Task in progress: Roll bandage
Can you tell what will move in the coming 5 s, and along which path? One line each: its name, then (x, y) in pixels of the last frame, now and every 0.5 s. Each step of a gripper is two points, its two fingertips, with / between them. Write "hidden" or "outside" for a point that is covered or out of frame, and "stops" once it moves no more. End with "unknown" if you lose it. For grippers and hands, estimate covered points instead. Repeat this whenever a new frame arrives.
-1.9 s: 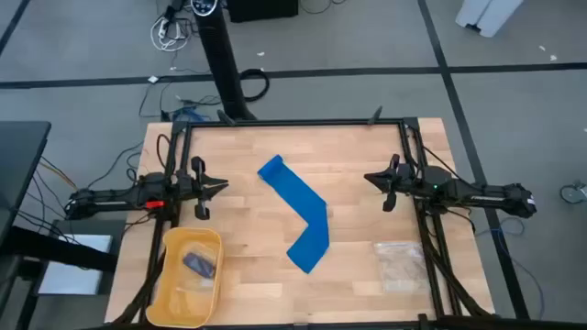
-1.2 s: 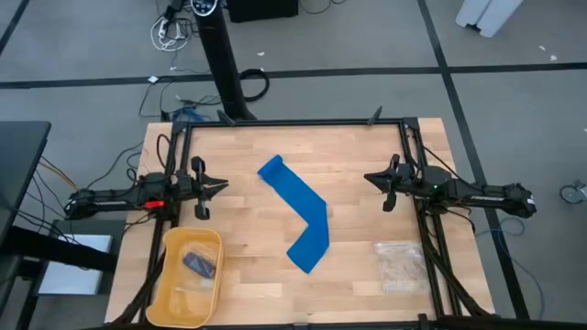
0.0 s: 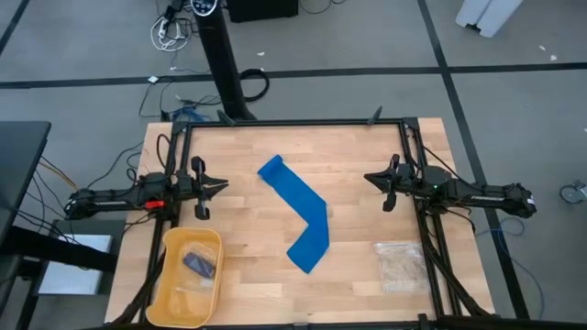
robot's right gripper: (364, 176)/(364, 175) (364, 176)/(364, 175) (364, 175)/(364, 175) (368, 168)/(368, 168) (365, 182)/(365, 181) (348, 194)/(347, 191) (324, 225)/(323, 218) (313, 264)/(311, 256) (310, 274)/(308, 266) (309, 266)/(309, 265) (315, 245)/(315, 245)

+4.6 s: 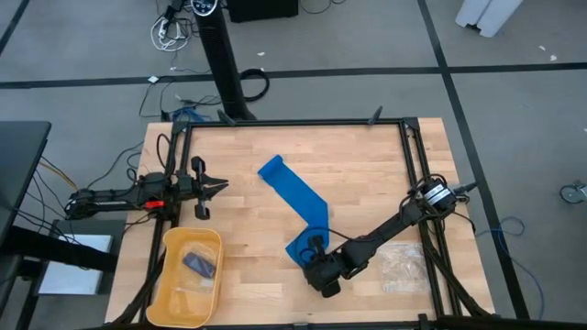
blue bandage: (301, 212) (303, 207) (305, 202) (308, 204) (308, 204) (308, 204) (310, 205) (313, 208) (315, 209) stops
robot's right gripper: (309, 265)/(309, 265) (320, 237)/(321, 237) (343, 229)/(343, 229) (358, 236)/(360, 234) (355, 244)/(360, 238) (352, 221)/(352, 221) (361, 236)/(361, 236) (356, 230)/(357, 230) (364, 236)/(364, 236) (370, 245)/(370, 245) (353, 237)/(353, 237)

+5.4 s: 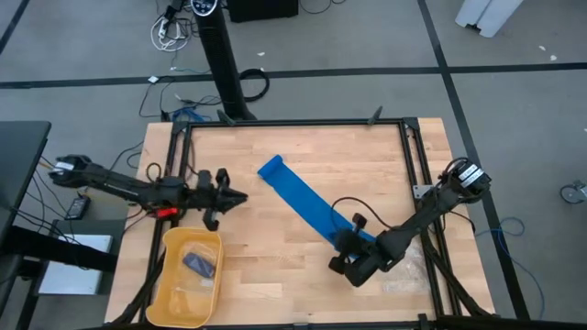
robot's left gripper: (250, 198)/(249, 201) (270, 202)/(270, 202) (271, 203)/(274, 205) (262, 185)/(271, 188) (261, 176)/(270, 178) (266, 175)/(273, 177) (265, 173)/(273, 175) (273, 170)/(281, 171) (274, 170)/(282, 171) (278, 169)/(285, 170) (276, 162)/(283, 164)

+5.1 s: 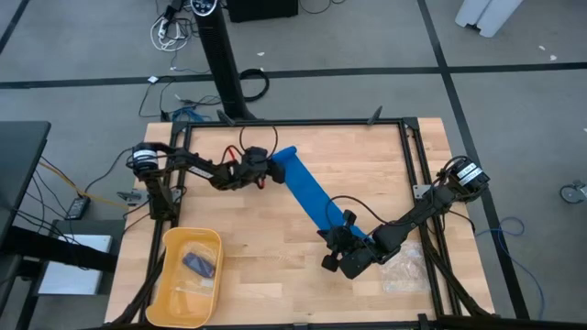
blue bandage: (320, 205) (319, 205) (320, 203) (320, 206) (319, 215) (317, 225) stops
robot's left gripper: (274, 158)/(282, 161) (275, 156)/(282, 158) (278, 153)/(283, 155) (288, 154)/(288, 154) (276, 175)/(277, 176) (268, 219)/(268, 220) (269, 220)/(269, 221) (271, 220)/(271, 221) (271, 219)/(270, 226) (275, 220)/(274, 224) (273, 208)/(273, 210)
robot's right gripper: (318, 232)/(318, 231) (318, 232)/(318, 231) (317, 232)/(317, 232) (317, 233)/(317, 232) (320, 221)/(320, 221) (306, 227)/(306, 226) (300, 225)/(300, 225) (296, 222)/(296, 222) (297, 220)/(297, 220) (297, 219)/(297, 219) (305, 220)/(305, 217)

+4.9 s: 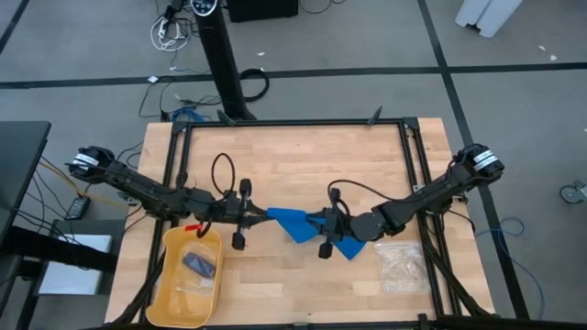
blue bandage: (318, 229) (310, 222) (307, 221) (306, 219) stops
robot's left gripper: (274, 213)/(274, 214) (268, 192)/(268, 193) (270, 190)/(271, 191) (269, 184)/(269, 185) (268, 182)/(268, 184) (267, 183)/(268, 184) stops
robot's right gripper: (300, 219)/(300, 217) (323, 231)/(324, 227) (332, 263)/(331, 256) (338, 251)/(337, 245) (341, 249)/(340, 243) (341, 246)/(339, 240) (337, 249)/(335, 244) (328, 265)/(328, 264) (339, 250)/(337, 245) stops

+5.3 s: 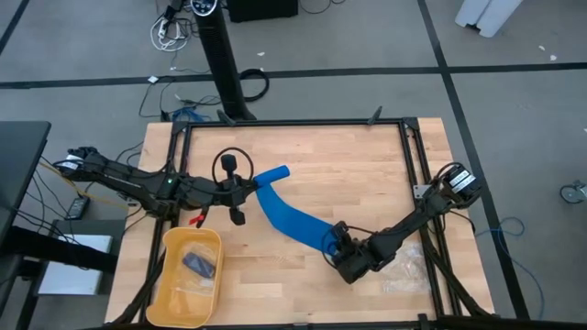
blue bandage: (302, 218) (297, 218) (286, 228) (287, 216) (288, 198) (285, 177) (278, 197) (270, 218) (267, 232) (268, 233) (268, 225)
robot's left gripper: (263, 182)/(263, 183) (263, 181)/(263, 182) (258, 187)/(259, 188) (259, 203)/(259, 205) (256, 215)/(256, 217) (258, 224)/(258, 225) (258, 244)/(258, 245) (255, 252)/(255, 254) (255, 248)/(255, 249) (256, 237)/(256, 239) (254, 220)/(255, 221)
robot's right gripper: (336, 246)/(333, 242) (329, 252)/(329, 252) (325, 262)/(325, 262) (327, 212)/(327, 212) (310, 166)/(310, 166) (304, 108)/(304, 108) (294, 86)/(294, 86) (278, 114)/(281, 108) (279, 124)/(282, 115) (308, 175)/(308, 169) (303, 208)/(303, 203)

